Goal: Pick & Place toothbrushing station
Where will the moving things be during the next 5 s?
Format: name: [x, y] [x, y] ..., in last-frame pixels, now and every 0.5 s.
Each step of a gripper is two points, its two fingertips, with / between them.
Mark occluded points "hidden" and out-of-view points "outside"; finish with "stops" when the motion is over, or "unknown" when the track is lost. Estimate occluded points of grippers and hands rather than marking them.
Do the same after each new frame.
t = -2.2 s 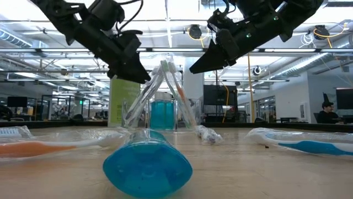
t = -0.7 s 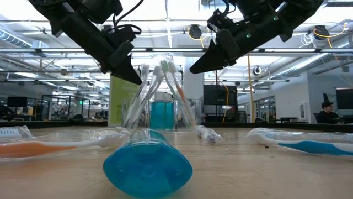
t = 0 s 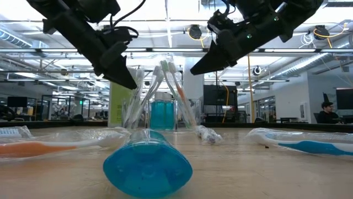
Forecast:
blue mouthwash bottle: [148, 161] [148, 161] [148, 161] [148, 161] [148, 161] [155, 161] [151, 162] [153, 161] [164, 153] [181, 125] [173, 84]
robot's left gripper: [134, 87]/[136, 87] [134, 80]/[134, 75] [143, 44]/[132, 34] [169, 46]/[141, 30] [155, 117]/[107, 117] [161, 123]/[109, 128] [151, 132]/[97, 135] [148, 134]/[96, 137] [142, 136]/[121, 137] [158, 96]/[147, 100] [160, 48]/[155, 54]
robot's right gripper: [191, 71]/[193, 73] [193, 67]/[191, 71] [198, 69]/[196, 77] [243, 58]/[225, 70] [246, 41]/[227, 61] stops

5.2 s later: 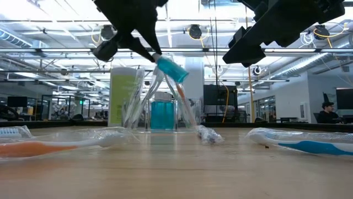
blue mouthwash bottle: [170, 68] [164, 75] [160, 81] [161, 96] [161, 107] [161, 112] stops
robot's left gripper: [159, 54]/[154, 59] [158, 60]/[152, 64] [155, 66]/[149, 69] [158, 81]/[152, 84] [161, 82]/[152, 86] [170, 74]/[158, 82] [160, 29]/[155, 36] [121, 26]/[117, 24] [99, 24]/[95, 20] [107, 24]/[104, 20] [109, 21]/[106, 16]
robot's right gripper: [246, 41]/[227, 60] [246, 42]/[226, 60] [246, 42]/[227, 60] [246, 42]/[226, 60] [246, 42]/[227, 60] [246, 42]/[227, 60] [245, 42]/[226, 61] [229, 47]/[218, 63] [213, 56]/[212, 67] [212, 82]/[219, 93] [202, 116]/[213, 125]

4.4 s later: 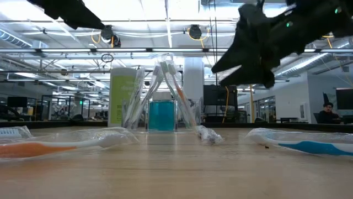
wrapped gray and white toothbrush: [208, 135] [208, 135] [211, 135] [213, 135] [217, 131] [220, 102] [195, 47] [184, 62] [182, 86] [182, 94] [183, 95]
robot's left gripper: [105, 27]/[101, 22] [109, 21]/[106, 16] [109, 21]/[106, 16] [109, 21]/[106, 16] [109, 21]/[106, 16] [109, 21]/[106, 16] [110, 20]/[107, 16] [112, 14]/[108, 11] stops
robot's right gripper: [213, 73]/[220, 85] [205, 113]/[215, 121] [195, 129]/[207, 137] [199, 133]/[205, 137] [202, 135]/[202, 135] [190, 70]/[190, 70] [190, 22]/[190, 22] [180, 44]/[180, 44] [177, 70]/[177, 70] [179, 80]/[179, 80] [178, 81]/[181, 80]

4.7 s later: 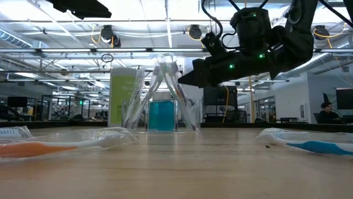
wrapped blue toothbrush: [11, 133] [11, 133] [11, 133] [11, 133] [11, 133] [13, 133] [15, 133] [23, 132] [87, 67] [131, 47] [139, 62]
robot's left gripper: [112, 15]/[108, 11] [111, 15]/[108, 11] [109, 19]/[106, 9] [68, 78]/[62, 67] outside outside outside outside [106, 52]/[106, 52] [141, 22]/[141, 22] [151, 58]/[151, 58]
robot's right gripper: [179, 82]/[179, 81] [178, 74]/[183, 74] [185, 40]/[190, 43] [187, 34]/[192, 34] [188, 36]/[193, 35] [188, 36]/[193, 35] [188, 36]/[193, 35] [188, 36]/[193, 35] [188, 35]/[193, 35] [188, 42]/[193, 43] [190, 53]/[195, 53]

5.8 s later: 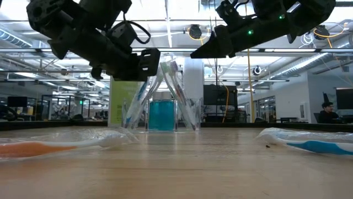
wrapped orange toothbrush: [60, 145] [60, 145] [60, 145] [60, 145] [60, 145] [60, 145] [60, 145] [65, 147] [70, 148] [80, 129] [99, 78]
robot's left gripper: [146, 78]/[147, 78] [149, 81]/[150, 81] [146, 81]/[154, 80] [144, 61]/[153, 57] [159, 49]/[162, 35] [154, 45]/[156, 28] [147, 34]/[146, 10] [89, 75]/[84, 49] [80, 148]/[66, 138] [83, 164]/[73, 166] [129, 89]/[129, 89]
robot's right gripper: [191, 56]/[195, 56] [191, 55]/[195, 57] [191, 56]/[195, 57] [192, 59]/[196, 60] [192, 60]/[197, 61] [228, 60]/[225, 73] [274, 72]/[262, 87] [268, 50]/[252, 67] [267, 39]/[249, 56] [267, 40]/[250, 57] [224, 29]/[222, 40]

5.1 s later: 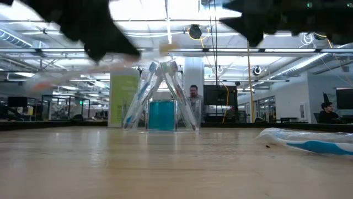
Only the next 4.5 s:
wrapped orange toothbrush: [103, 67] [110, 6] [127, 9] [131, 8] [133, 9] [135, 9] [140, 12] [171, 30] [190, 53] [192, 69]
robot's left gripper: [138, 55]/[138, 55] outside outside outside outside outside outside [163, 1]/outside [159, 7]/[161, 3] [132, 37]/[133, 35]
robot's right gripper: [223, 7]/[219, 20] outside/[211, 1] outside outside outside outside outside outside [193, 33]/[193, 33] [190, 50]/[191, 51]

